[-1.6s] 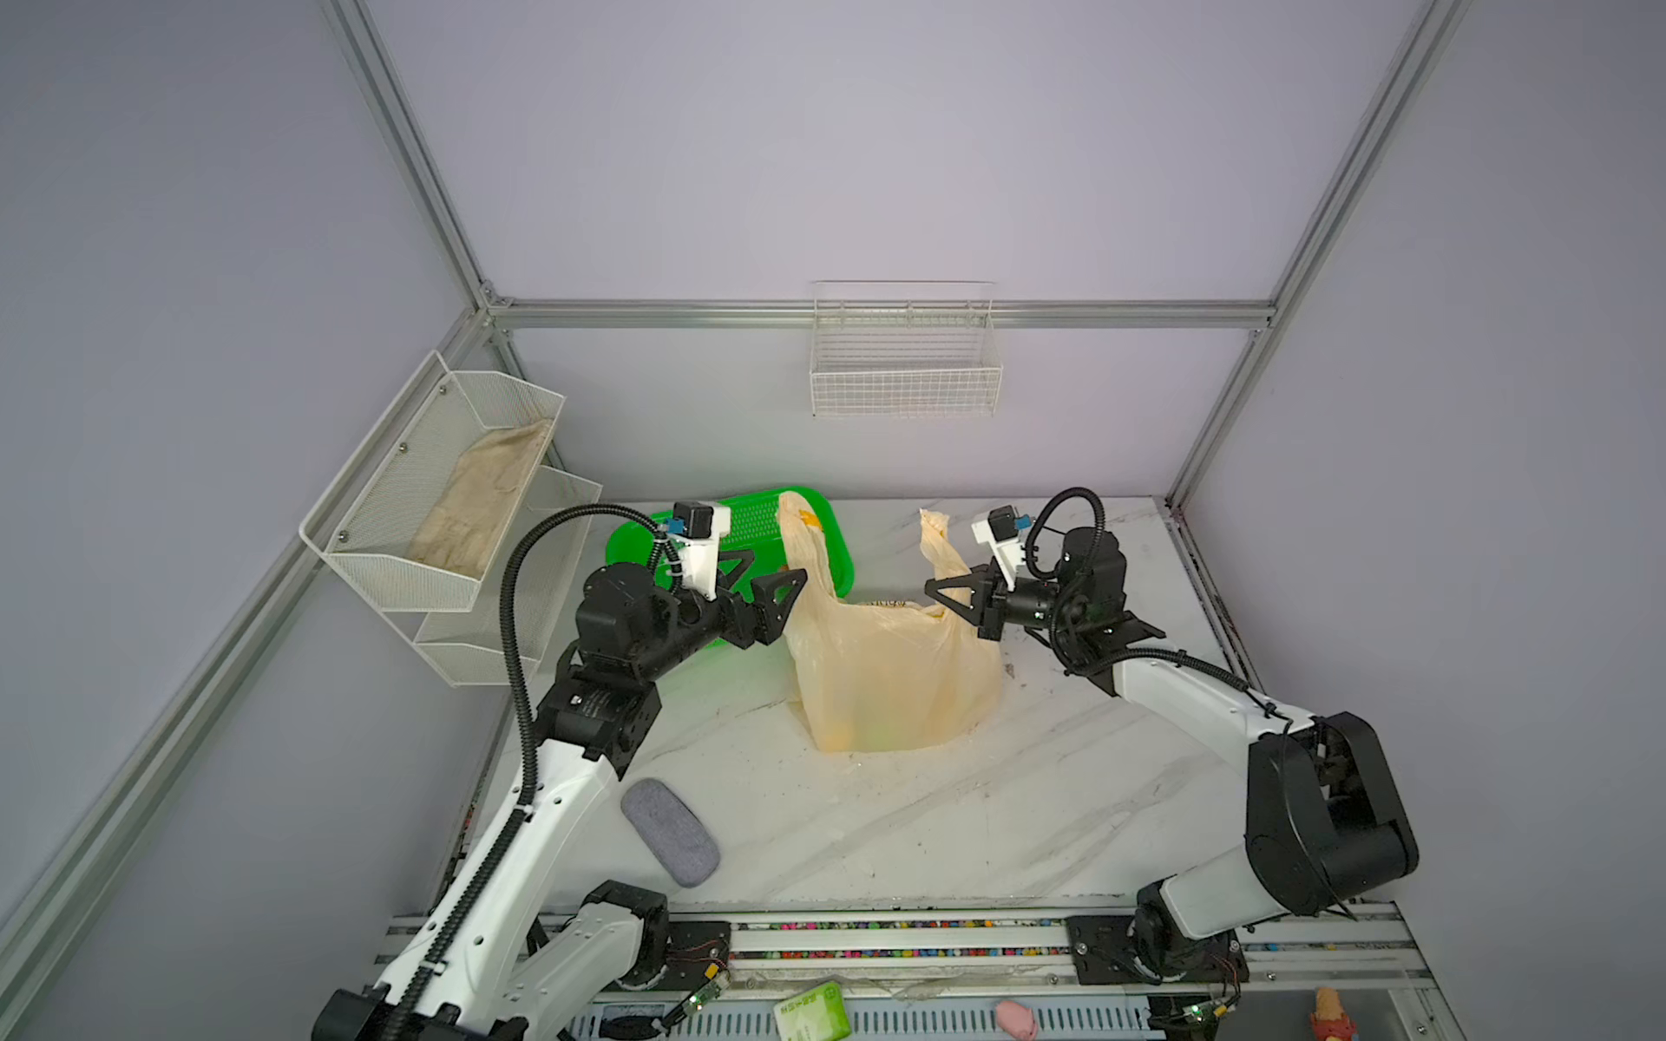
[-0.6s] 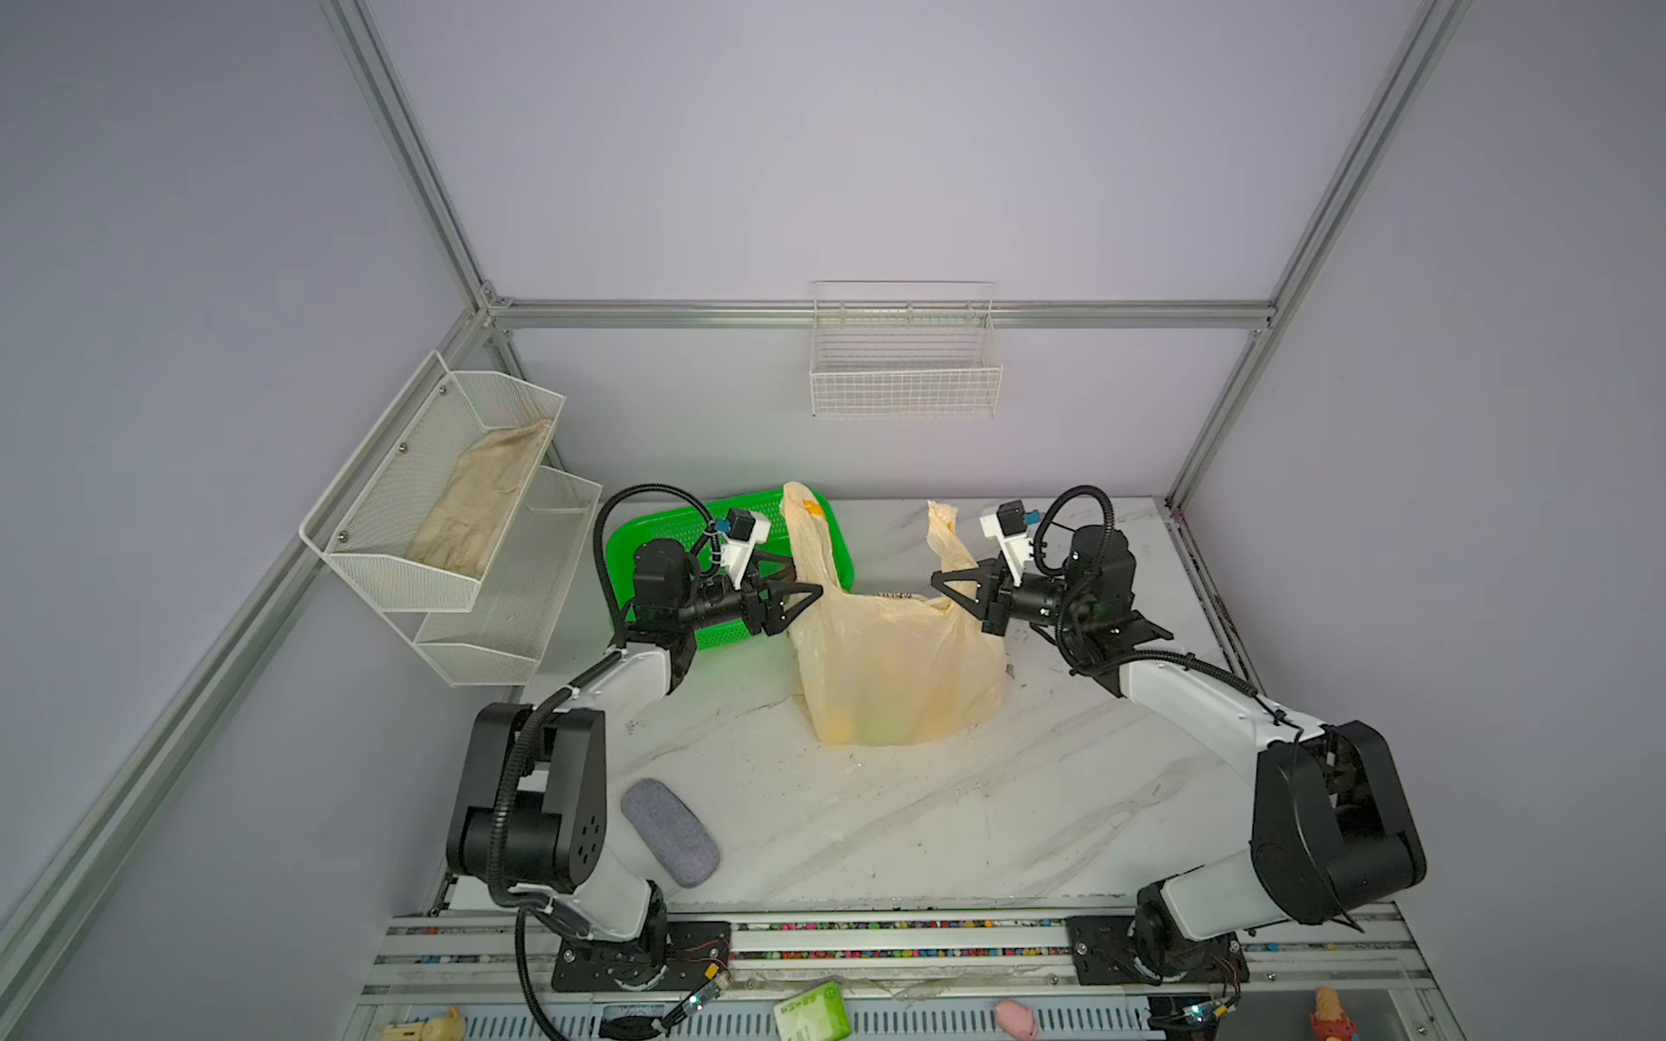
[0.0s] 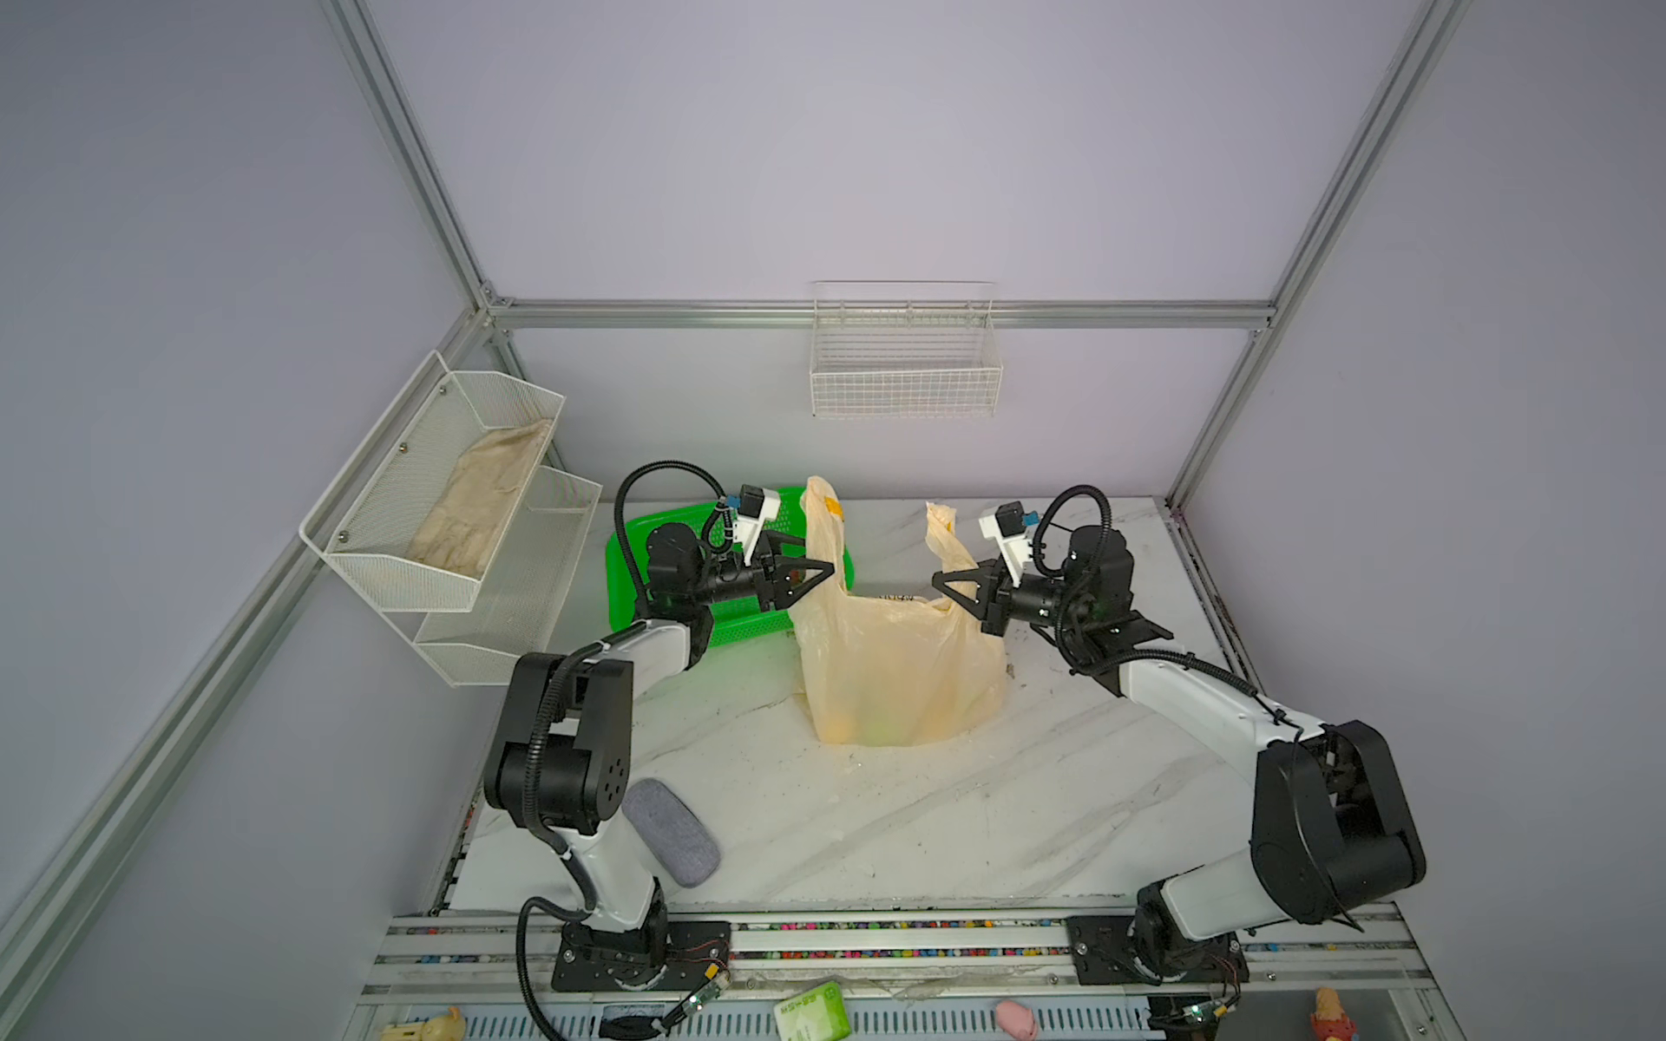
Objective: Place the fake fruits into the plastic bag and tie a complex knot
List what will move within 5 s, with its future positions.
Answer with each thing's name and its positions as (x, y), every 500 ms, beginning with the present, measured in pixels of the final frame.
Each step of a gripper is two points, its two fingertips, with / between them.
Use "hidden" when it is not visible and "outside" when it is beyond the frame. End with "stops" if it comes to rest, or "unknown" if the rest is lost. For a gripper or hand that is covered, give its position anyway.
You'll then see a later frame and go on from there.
robot's left gripper: (825, 548)/(832, 568) (838, 555)/(840, 560) (860, 575)/(860, 577) (846, 569)/(859, 599) (848, 537)/(881, 576) (822, 517)/(849, 529) (823, 529)/(837, 534) (816, 525)/(863, 557) (789, 530)/(824, 569) (813, 569)/(828, 593) (834, 543)/(843, 565)

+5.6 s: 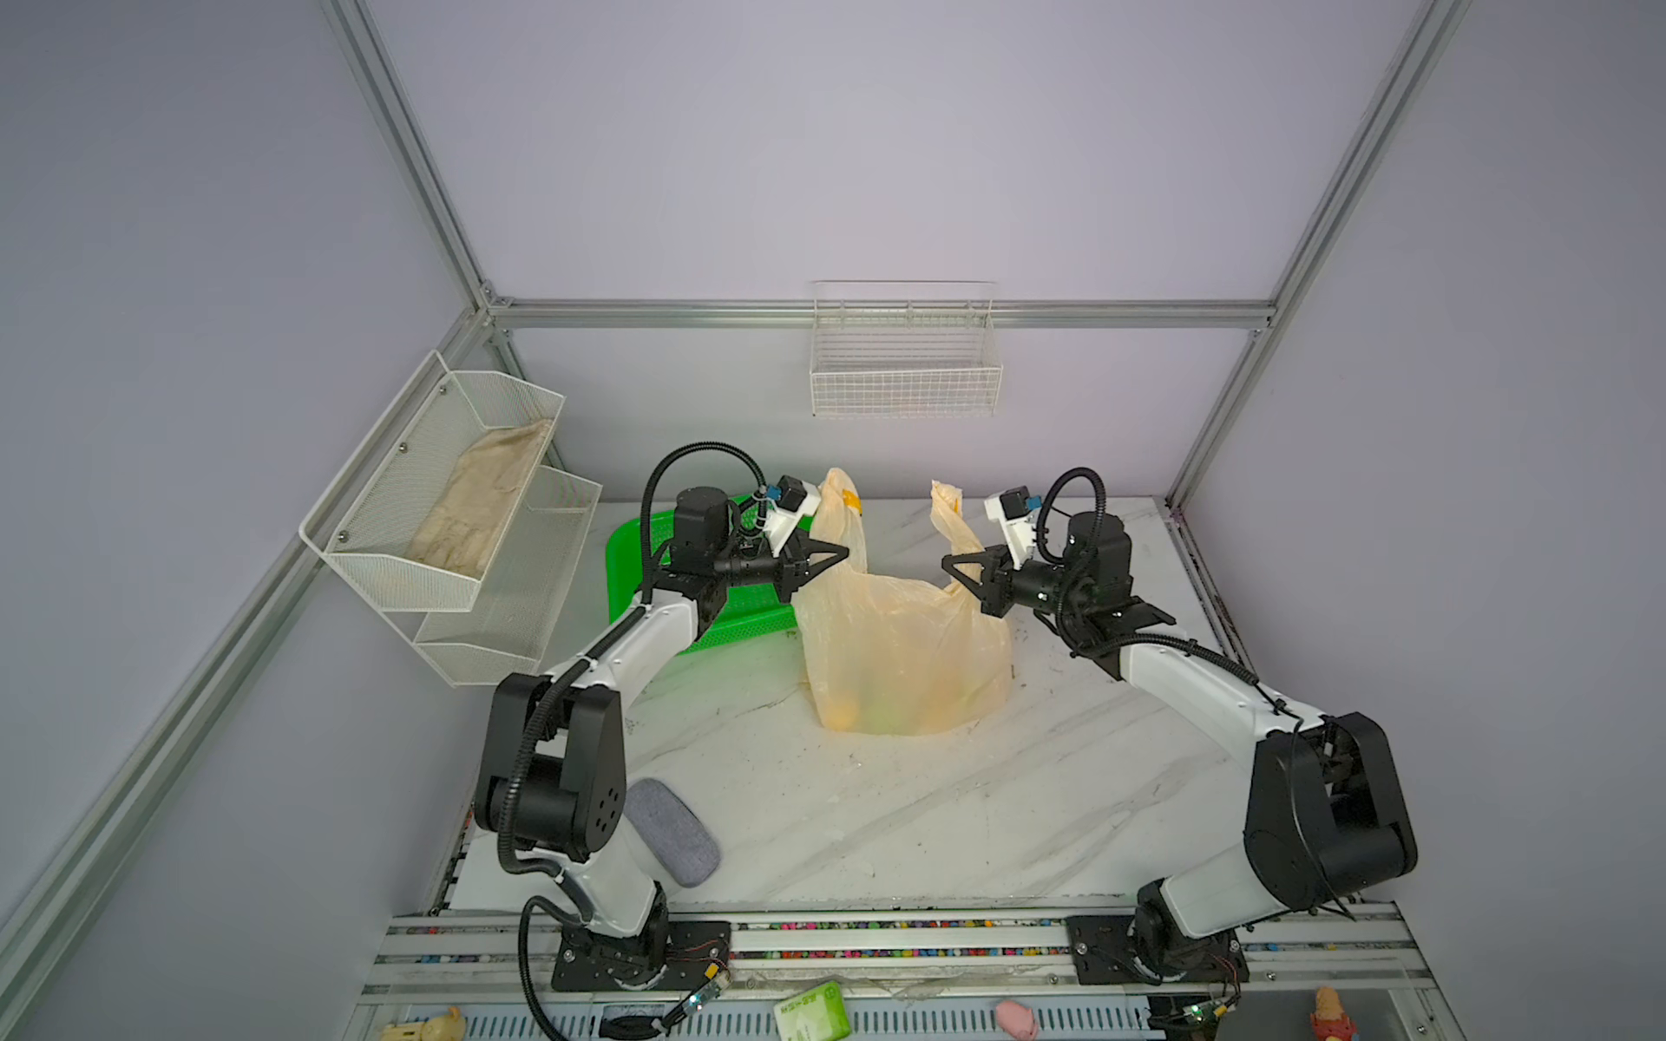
robot's left gripper: (848, 551)/(848, 552) (895, 592)/(895, 594) (904, 581)/(904, 582) (905, 579)/(905, 581) (909, 574)/(909, 575) (916, 574)/(916, 576) (914, 564)/(916, 577) (898, 481)/(926, 530) (935, 513)/(955, 536) (952, 504)/(958, 513) (942, 542)/(943, 542)

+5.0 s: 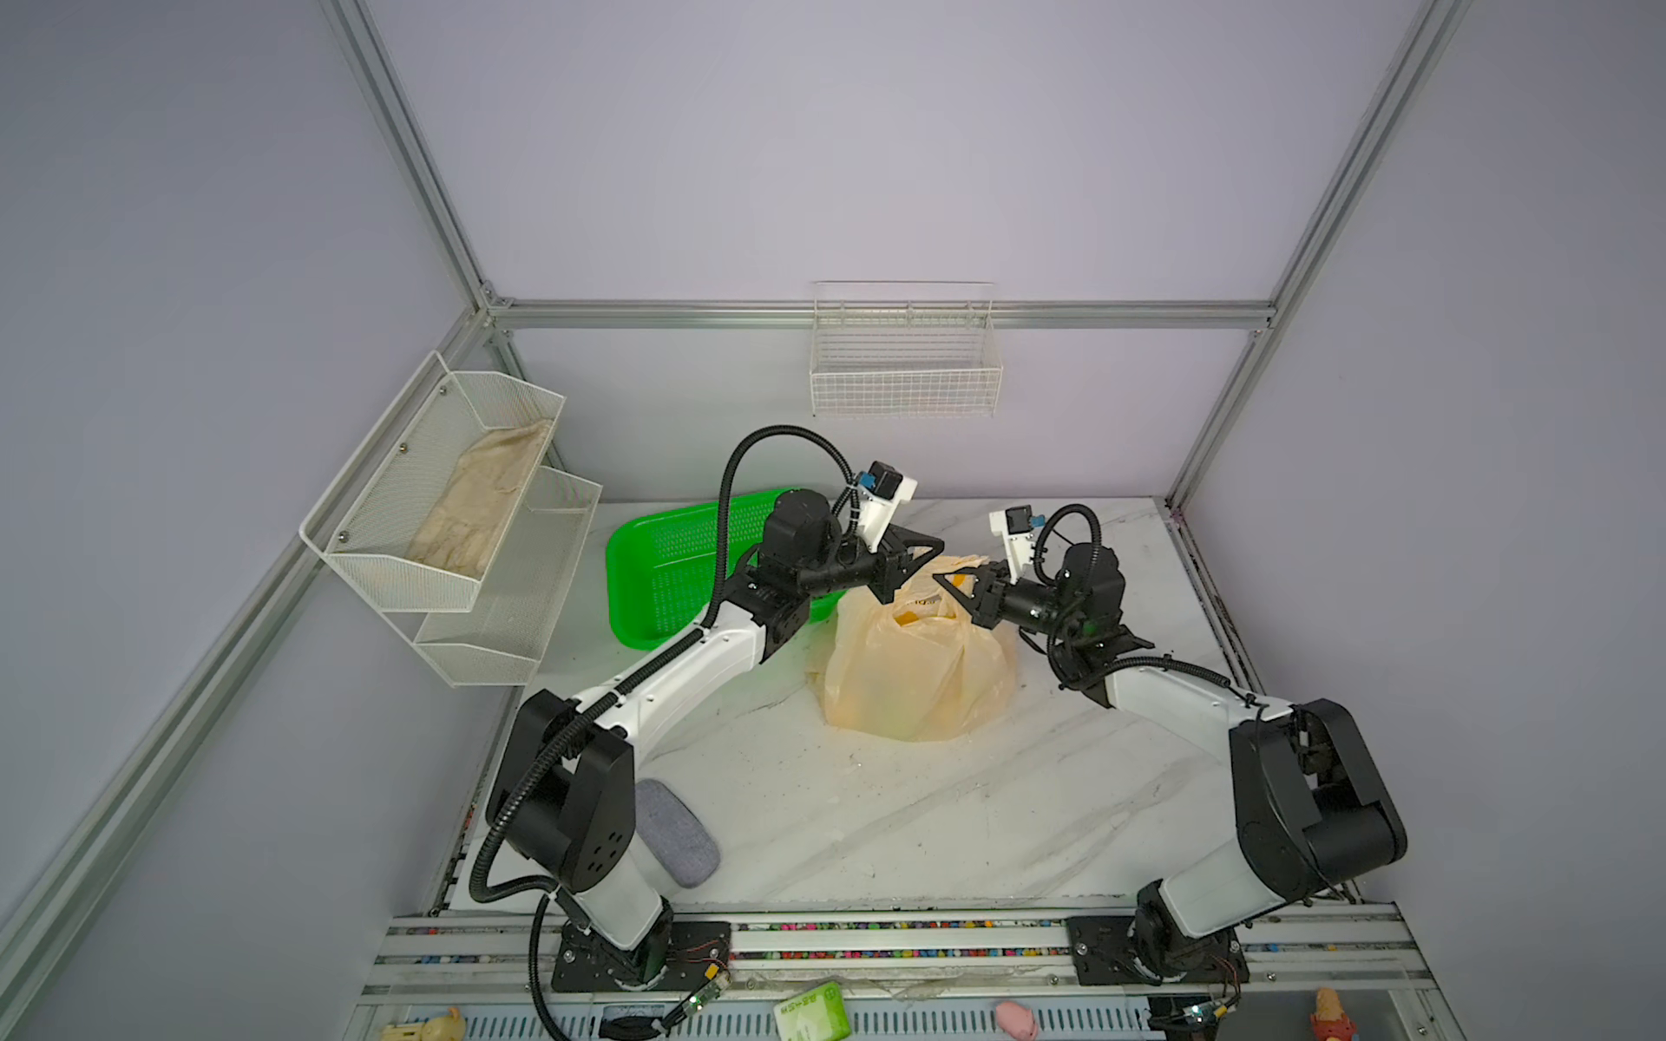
robot's left gripper: (942, 544)/(943, 545) (930, 547)/(931, 548) (927, 544)/(928, 544) (942, 562)/(943, 562) (938, 575)/(939, 575) stops

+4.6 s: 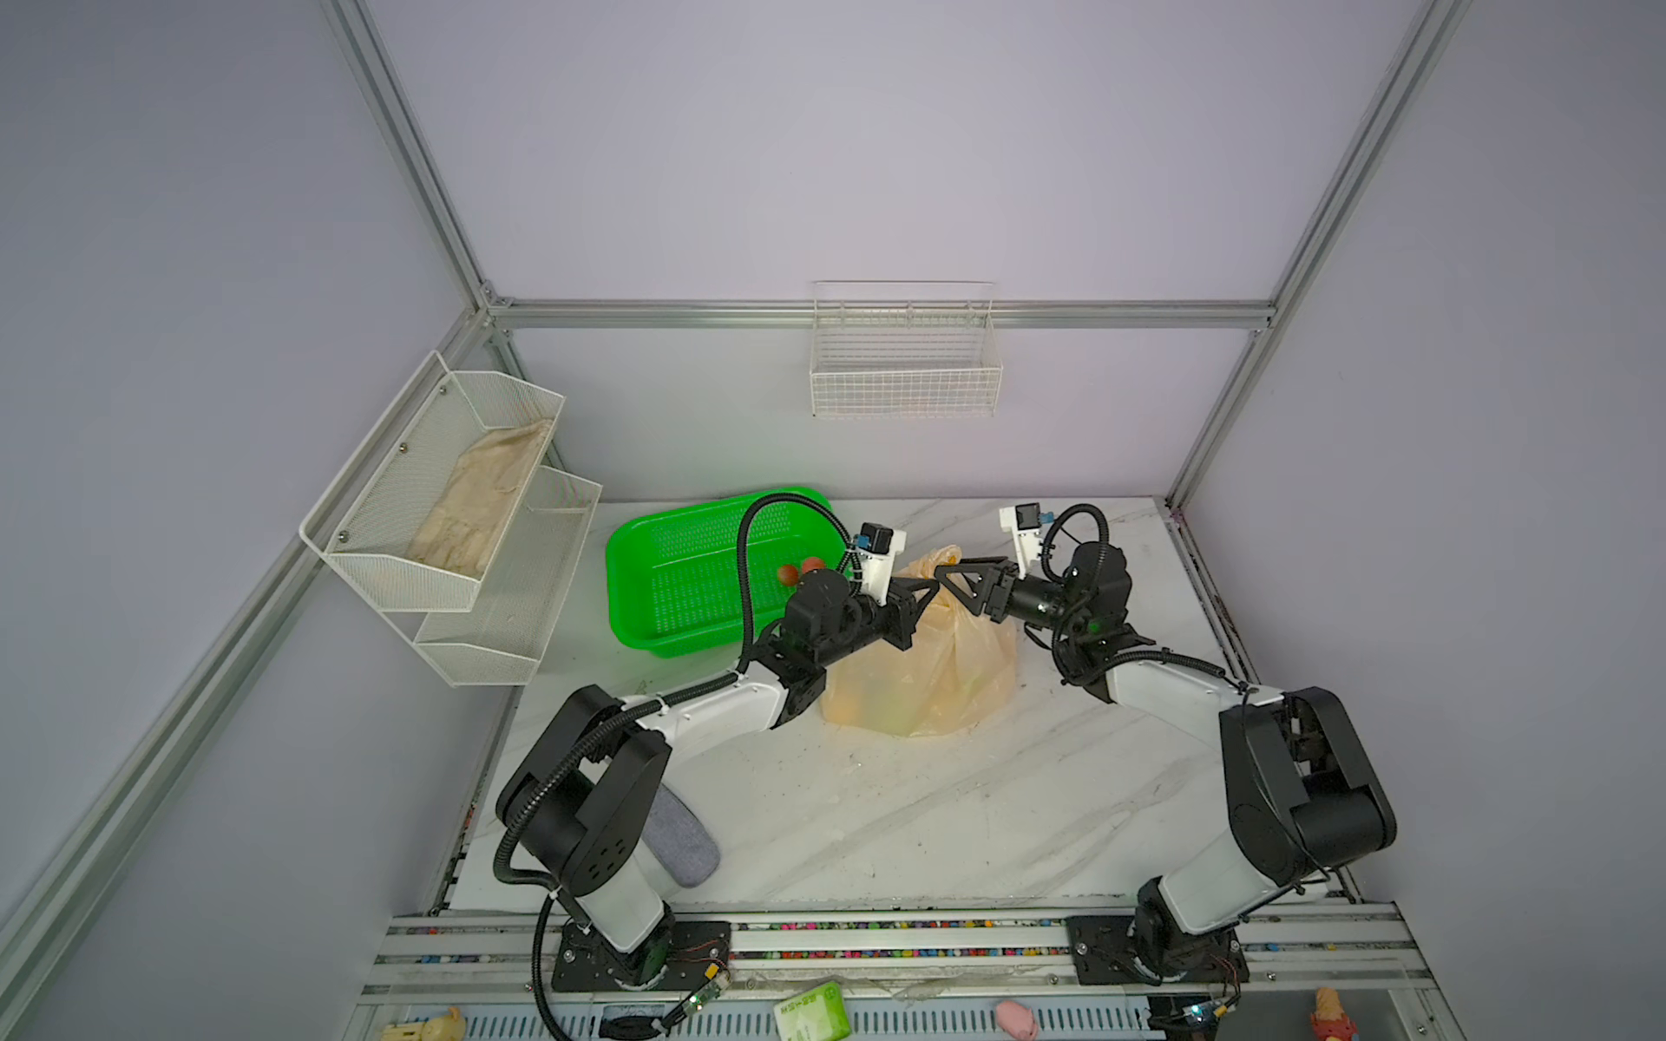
pale orange plastic bag: (919, 651) (919, 648) (918, 649) (916, 650) (916, 648) (915, 646) (914, 645) (915, 640) (916, 636) (901, 622) (901, 624)
robot's left gripper: (937, 585)/(938, 585) (938, 585)/(938, 586) (936, 590)/(937, 590) (917, 590)/(931, 599) (869, 547)/(900, 573) (886, 549)/(911, 585) (906, 560)/(920, 590) (915, 566)/(922, 583) (922, 569)/(923, 569) stops
robot's right gripper: (936, 571)/(946, 566) (928, 561)/(941, 559) (920, 563)/(927, 562) (922, 560)/(922, 560) (921, 559)/(922, 559) (918, 564)/(919, 563) (918, 561)/(918, 560) (917, 555)/(917, 554) (916, 547)/(917, 546) stops

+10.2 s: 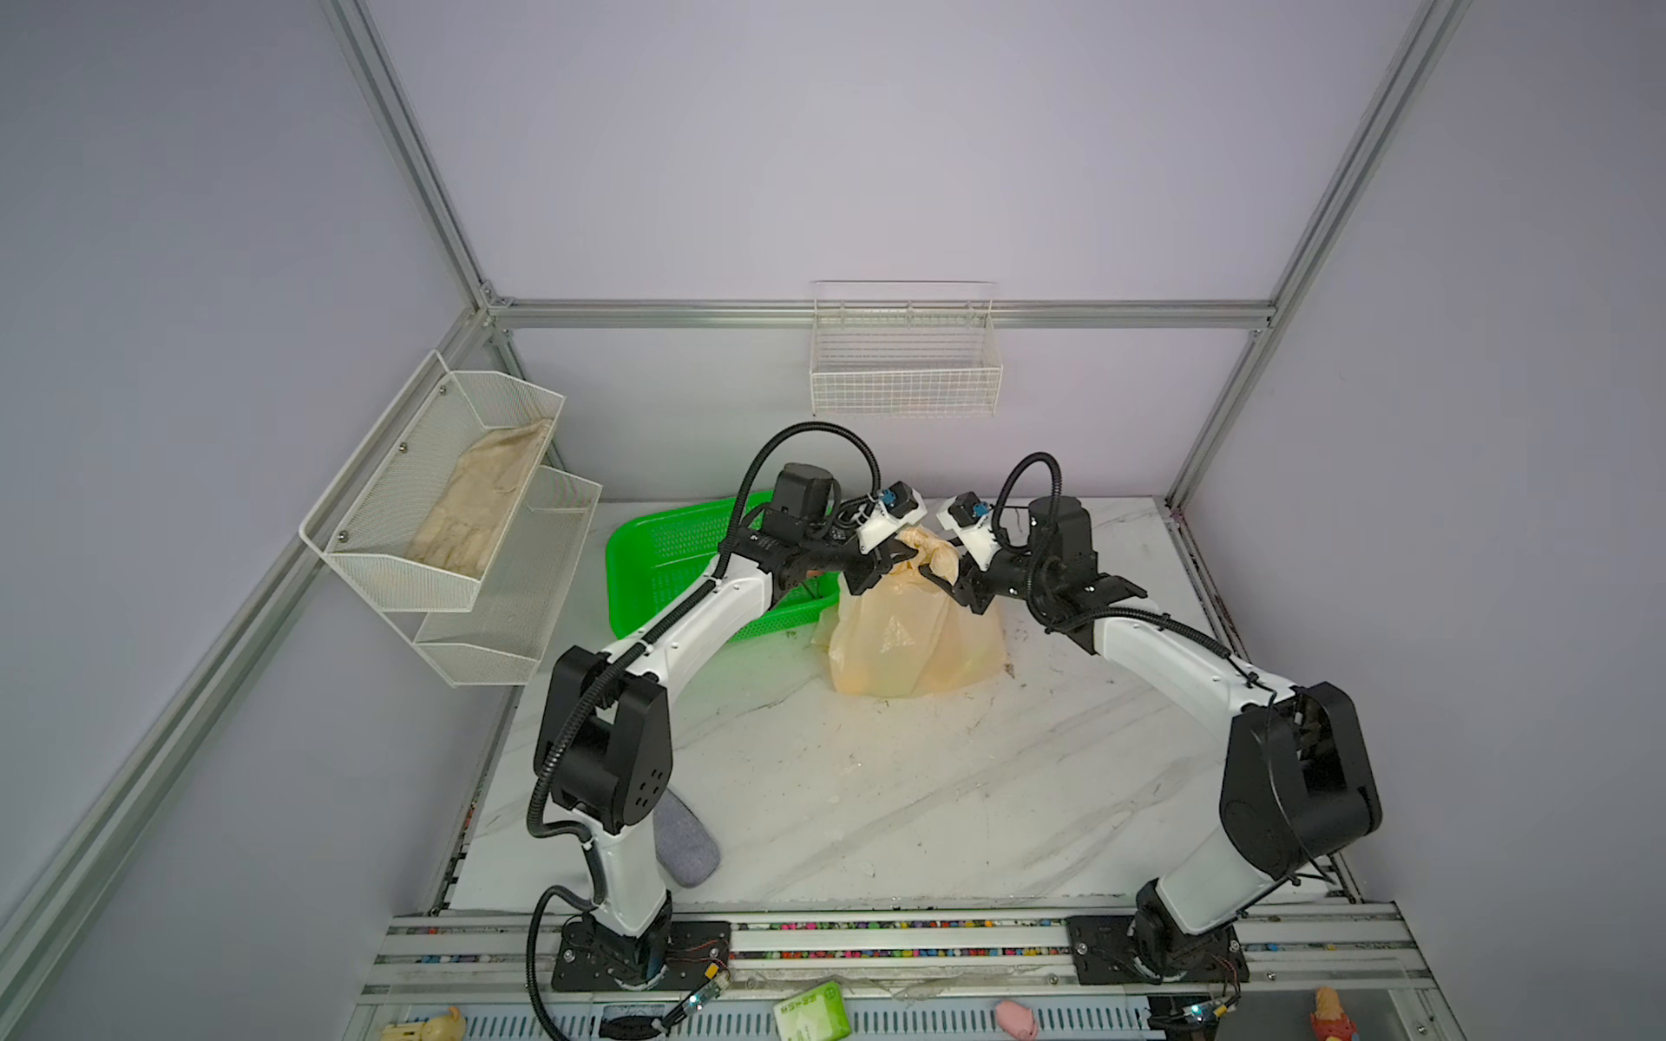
pale orange plastic bag: (911, 619) (908, 619) (906, 617) (906, 617) (903, 627) (908, 642) (911, 652) stops
robot's left gripper: (916, 550)/(916, 551) (916, 550)/(917, 551) (900, 548)/(912, 570) (907, 558)/(908, 559) (929, 572)/(930, 572) (951, 604)/(953, 608) (948, 603)/(964, 627) (908, 567)/(929, 602) (943, 614)/(946, 620) (957, 633)/(967, 649) (918, 598)/(936, 634)
robot's right gripper: (920, 570)/(933, 551) (917, 560)/(918, 559) (921, 557)/(922, 556) (925, 548)/(926, 548) (918, 555)/(919, 555) (929, 571)/(929, 571) (930, 585)/(930, 584) (930, 586)/(930, 586) (930, 586)/(930, 585) (936, 597)/(936, 595) (935, 605)/(935, 605)

